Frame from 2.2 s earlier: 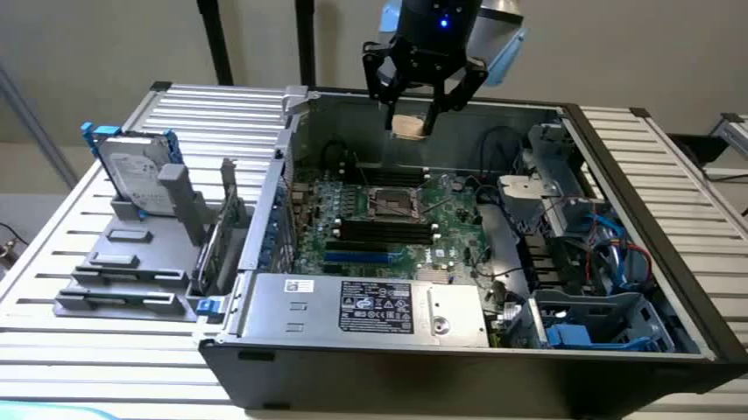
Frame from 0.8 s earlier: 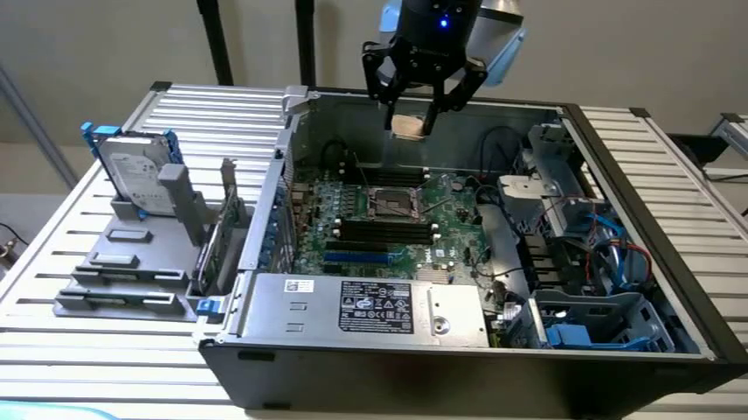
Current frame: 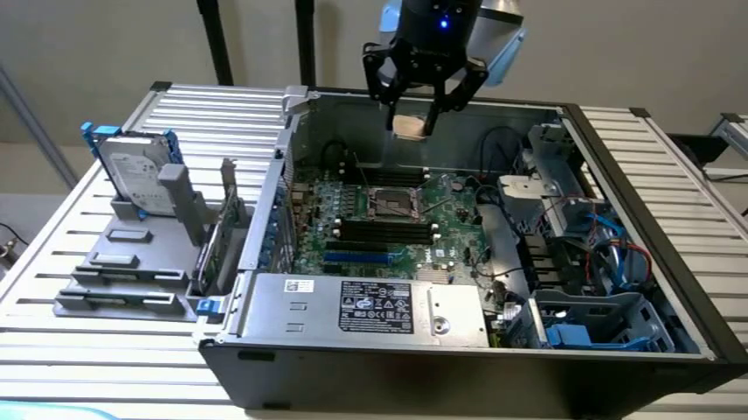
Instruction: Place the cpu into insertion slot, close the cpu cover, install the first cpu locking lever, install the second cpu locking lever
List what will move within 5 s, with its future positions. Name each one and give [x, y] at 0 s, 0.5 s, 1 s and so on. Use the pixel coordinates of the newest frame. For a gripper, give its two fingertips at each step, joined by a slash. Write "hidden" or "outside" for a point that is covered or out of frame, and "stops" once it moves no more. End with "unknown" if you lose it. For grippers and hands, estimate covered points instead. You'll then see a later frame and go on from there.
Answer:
gripper: [425, 130]/[392, 126] [429, 131]/[396, 128] [425, 134]/[392, 131] [422, 135]/[390, 133] [421, 137]/[390, 135] [420, 139]/[389, 138] [421, 141]/[389, 138] [422, 142]/[391, 138] stops

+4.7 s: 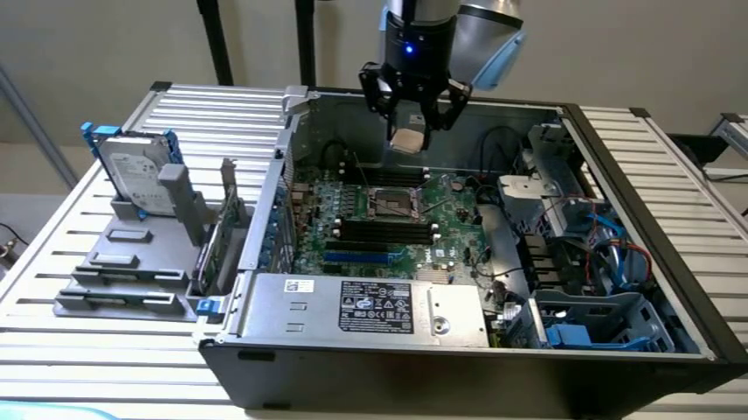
gripper: [423, 146]/[393, 138] [424, 147]/[395, 138] [424, 149]/[396, 138] [424, 150]/[397, 138] [424, 151]/[399, 138] [423, 153]/[400, 139] [423, 155]/[402, 140] [422, 157]/[403, 141] [421, 159]/[404, 142] stops

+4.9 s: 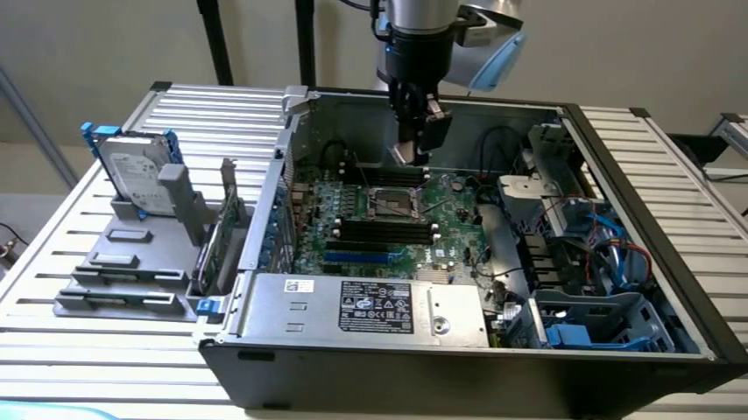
square silver CPU chip: [408, 153] [407, 154] [406, 155] [405, 156] [404, 157] [403, 159] [402, 162] [403, 165] [403, 169] [402, 173] [400, 177]
gripper: [419, 163]/[406, 145] [418, 164]/[407, 146] [416, 167]/[408, 148] [412, 168]/[407, 150] [408, 169]/[404, 151] [405, 170]/[403, 152] [406, 172]/[403, 154] [407, 176]/[405, 158] [407, 181]/[405, 163] [406, 186]/[404, 167] [405, 191]/[403, 172]

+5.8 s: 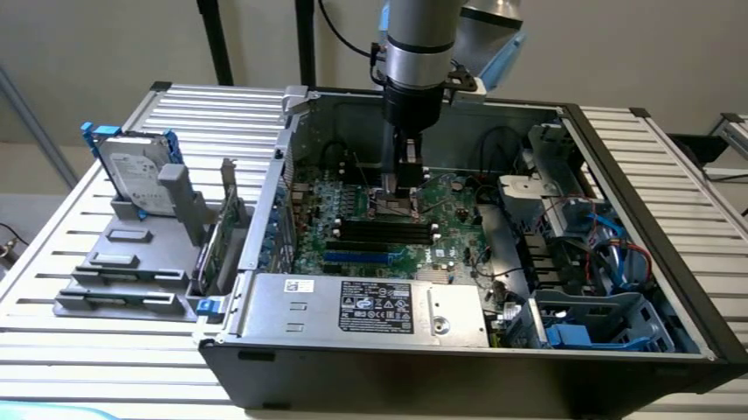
square silver CPU chip: [397, 183] [397, 185] [396, 187] [396, 189] [396, 190] [395, 192] [395, 193] stops
gripper: [401, 196]/[399, 177] [400, 198]/[398, 179] [399, 200]/[397, 181] [398, 201]/[397, 182] [398, 203]/[396, 184] [398, 205]/[396, 186] [397, 207]/[396, 187] [397, 208]/[396, 189] stops

